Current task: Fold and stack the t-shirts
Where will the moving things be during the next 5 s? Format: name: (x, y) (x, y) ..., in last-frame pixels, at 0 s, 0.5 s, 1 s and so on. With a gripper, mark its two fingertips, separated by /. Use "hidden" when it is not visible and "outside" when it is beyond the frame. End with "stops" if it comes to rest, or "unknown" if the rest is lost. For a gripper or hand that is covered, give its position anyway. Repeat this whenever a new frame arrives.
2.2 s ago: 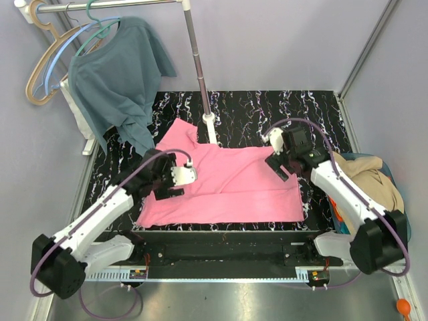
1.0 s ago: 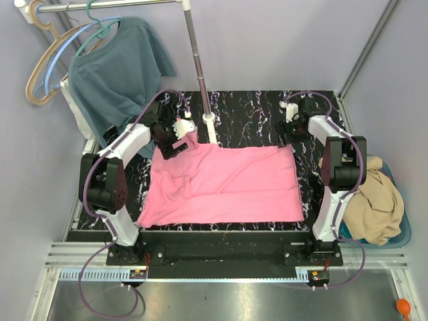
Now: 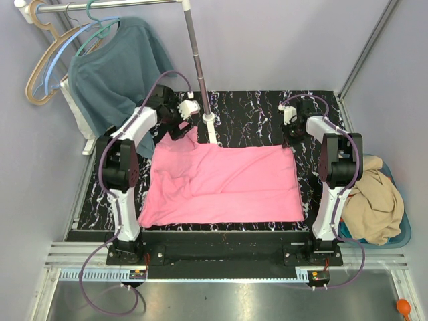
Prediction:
robot's left gripper: (175, 120)/(183, 137) (184, 119)/(193, 134) (185, 124)/(194, 137) (188, 130)/(196, 143) (193, 135)/(196, 142) (194, 138)/(195, 139) (193, 137)/(193, 138) (187, 129)/(187, 130) (184, 135)/(185, 136) (182, 146)/(183, 147) (178, 160)/(179, 161)
robot's right gripper: (284, 147)/(284, 147) (284, 147)/(284, 147) (284, 147)/(284, 147) (284, 147)/(284, 147) (284, 147)/(284, 147) (284, 147)/(284, 147) (284, 148)/(284, 148) (286, 152)/(286, 152) (290, 147)/(290, 147) (291, 159)/(291, 159) (290, 167)/(290, 167)

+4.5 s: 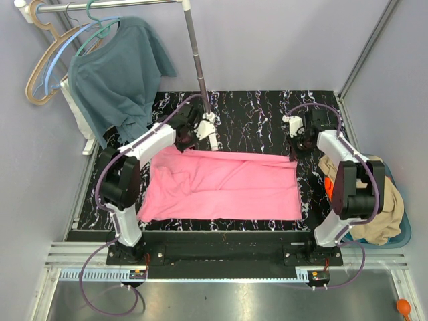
robot's left gripper: (182, 146)/(183, 147) (178, 160)/(179, 162) (177, 169)/(178, 170) (176, 176)/(177, 177) (173, 182)/(176, 187) (172, 186)/(175, 194) (173, 185)/(176, 193) (171, 186)/(175, 193) (169, 188)/(172, 195) (165, 190)/(168, 198) (165, 183)/(169, 194)
robot's right gripper: (291, 159)/(291, 159) (290, 167)/(290, 167) (291, 176)/(291, 176) (292, 180)/(292, 180) (289, 187)/(296, 183) (292, 190)/(300, 185) (289, 177)/(296, 172) (289, 184)/(296, 179) (291, 195)/(298, 190) (293, 201)/(300, 195) (294, 178)/(301, 173)

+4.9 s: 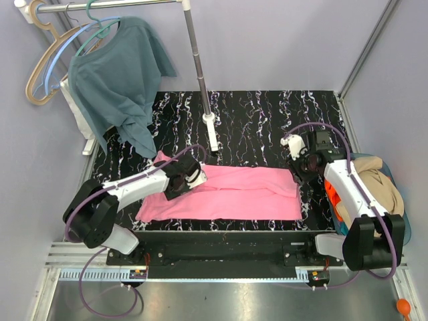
robot's left gripper: (165, 186)/(169, 195) (163, 169)/(172, 186) (173, 155)/(185, 173) (183, 158)/(192, 173) (184, 162)/(189, 171) (186, 166)/(186, 166) (181, 165)/(181, 165) (164, 173)/(164, 173) (157, 171)/(157, 171) (149, 180)/(152, 183) (147, 175)/(158, 189)
robot's right gripper: (294, 181)/(302, 175) (289, 180)/(295, 175) (287, 178)/(294, 173) (287, 182)/(293, 177) (287, 184)/(293, 180) (287, 186)/(293, 181) (287, 187)/(293, 182) stops

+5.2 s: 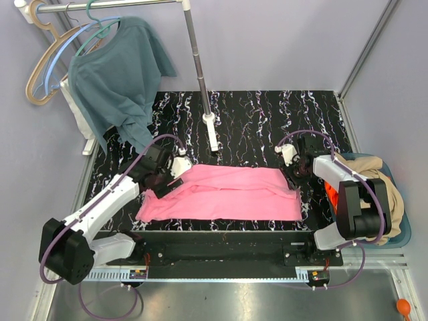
robot's left gripper: (155, 175)/(165, 191) (171, 187)/(175, 199) (174, 190)/(177, 196) (177, 191)/(177, 191) (180, 191)/(181, 191) (170, 190)/(174, 204) (170, 175)/(179, 196) (164, 167)/(175, 187) stops
robot's right gripper: (290, 188)/(296, 183) (290, 188)/(296, 183) (290, 188)/(296, 184) (290, 189)/(296, 185) (290, 190)/(296, 186) (290, 190)/(296, 186) (287, 192)/(302, 181) (283, 183)/(300, 170) (278, 185)/(293, 173) (278, 189)/(293, 176) (279, 189)/(294, 176)

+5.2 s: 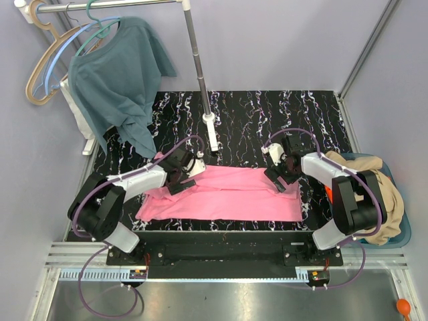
pink t-shirt: (220, 193) (226, 192) (235, 191) (244, 189) (250, 184) (262, 172) (263, 163) (260, 160) (257, 159) stops
robot's left gripper: (165, 167)/(173, 187) (180, 164)/(185, 185) (200, 161)/(202, 182) (223, 152)/(223, 173) (234, 140)/(232, 160) (252, 119)/(251, 139) (258, 109)/(255, 128) (260, 105)/(255, 122) (261, 102)/(256, 117) (255, 99)/(253, 116) (242, 83)/(246, 105)
robot's right gripper: (279, 189)/(294, 176) (280, 189)/(294, 176) (279, 190)/(293, 176) (278, 192)/(291, 176) (278, 193)/(291, 177) (274, 198)/(283, 179) (273, 197)/(281, 177) (266, 199)/(270, 179) (257, 206)/(261, 186) (263, 200)/(269, 179) (270, 191)/(280, 171)

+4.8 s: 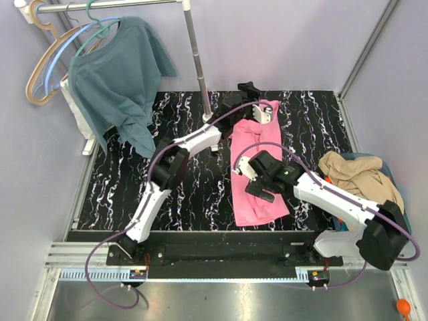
robot's left gripper: (251, 83)/(252, 102) (231, 112)/(238, 134) (238, 142)/(243, 163) (241, 143)/(245, 164) (239, 134)/(241, 155) (236, 133)/(238, 154) (230, 139)/(233, 161) (214, 131)/(221, 153) (201, 139)/(209, 161) (196, 145)/(204, 166) (190, 143)/(198, 165)
robot's right gripper: (267, 192)/(276, 171) (274, 187)/(287, 169) (271, 197)/(282, 178) (272, 208)/(280, 189) (269, 211)/(277, 192) (269, 213)/(276, 193) (263, 209)/(272, 189) (254, 226)/(259, 205) (253, 227)/(257, 206) (253, 224)/(255, 212) (252, 216)/(252, 216)

